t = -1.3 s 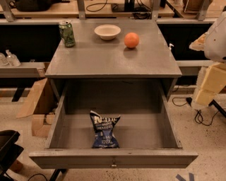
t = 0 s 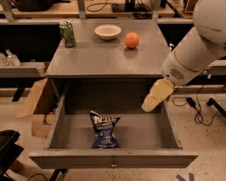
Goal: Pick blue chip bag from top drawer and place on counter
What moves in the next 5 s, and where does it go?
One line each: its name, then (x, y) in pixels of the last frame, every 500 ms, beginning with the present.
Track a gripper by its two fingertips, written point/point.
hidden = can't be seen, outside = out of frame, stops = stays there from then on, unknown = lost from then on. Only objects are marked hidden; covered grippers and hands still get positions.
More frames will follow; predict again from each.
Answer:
blue chip bag: (105, 131) (105, 131) (105, 131) (105, 131) (105, 131) (104, 131) (100, 132) (103, 129) (107, 116) (113, 95) (110, 69)
robot gripper: (146, 108)/(168, 72) (138, 112)/(161, 79) (133, 113)/(156, 81) (109, 127)/(128, 99) (93, 136)/(110, 110) (90, 140)/(104, 119) (92, 140)/(101, 127) (96, 134)/(101, 127) (102, 120)/(105, 116) (107, 100)/(111, 96) (105, 74)/(108, 70)

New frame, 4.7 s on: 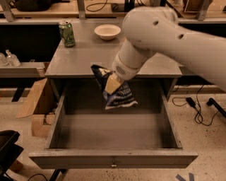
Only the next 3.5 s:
blue chip bag: (114, 88) (104, 58) (85, 25) (75, 20) (76, 23) (79, 27) stops
robot gripper: (109, 92)/(112, 88) (98, 63)/(102, 60) (79, 32)/(83, 29) (69, 26)/(73, 23) (70, 28)/(74, 25) (73, 32)/(77, 29) stops

